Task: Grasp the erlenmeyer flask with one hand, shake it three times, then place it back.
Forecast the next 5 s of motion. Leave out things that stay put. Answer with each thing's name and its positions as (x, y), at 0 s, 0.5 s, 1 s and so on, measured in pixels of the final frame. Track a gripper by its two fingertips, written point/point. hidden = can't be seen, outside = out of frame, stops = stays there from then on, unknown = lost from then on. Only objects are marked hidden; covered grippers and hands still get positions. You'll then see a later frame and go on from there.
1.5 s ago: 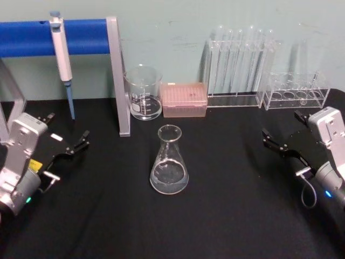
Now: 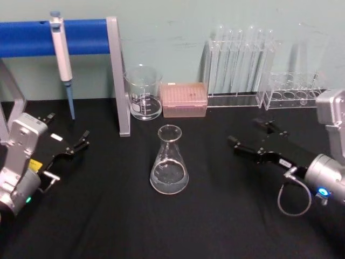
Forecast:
glass erlenmeyer flask: (169, 162) (169, 162) (169, 162) (169, 162) (169, 162) (169, 162) (174, 154) (184, 133) (195, 112) (207, 106) (207, 107)
robot's right gripper: (232, 141)/(256, 124) (196, 155)/(216, 134) (172, 155)/(191, 132) (157, 152)/(177, 128) (151, 150)/(171, 127) (153, 148)/(169, 128) (157, 143)/(166, 133) (162, 125)/(172, 115) (186, 89)/(197, 79) (198, 83)/(210, 74) (198, 84)/(210, 75)

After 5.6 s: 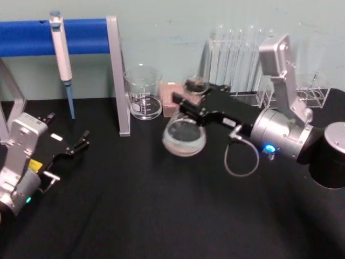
glass erlenmeyer flask: (188, 120) (157, 150) (147, 170) (169, 132) (209, 106) (221, 102) (196, 114) (162, 147) (151, 171) (164, 148) (202, 109)
robot's right gripper: (177, 97)/(188, 87) (143, 130)/(151, 115) (132, 153)/(137, 135) (154, 110)/(163, 98) (205, 80)/(219, 73) (218, 77)/(232, 71) (186, 87)/(198, 79) (145, 130)/(152, 115) (134, 160)/(138, 143) (147, 126)/(155, 112) (194, 85)/(206, 77)

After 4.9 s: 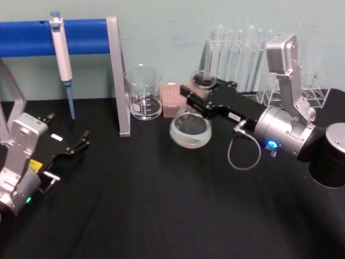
glass erlenmeyer flask: (194, 113) (224, 101) (227, 100) (204, 105) (180, 118) (174, 126) (171, 140) (170, 151) (170, 156) (170, 158) (170, 159)
robot's right gripper: (185, 89)/(196, 81) (221, 76)/(234, 70) (224, 75)/(238, 69) (193, 80)/(205, 72) (167, 98)/(178, 87) (163, 103)/(173, 92) (158, 122)/(168, 111) (158, 133)/(167, 122) (158, 138)/(168, 127) (158, 140)/(167, 129) (158, 140)/(167, 130)

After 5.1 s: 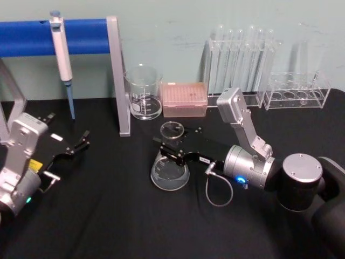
robot's right gripper: (158, 140)/(167, 130) (154, 145)/(171, 125) (153, 147)/(173, 124) (169, 150)/(188, 126) (193, 140)/(212, 115) (214, 89)/(243, 76) (209, 116)/(237, 104) (210, 134)/(236, 121) stops

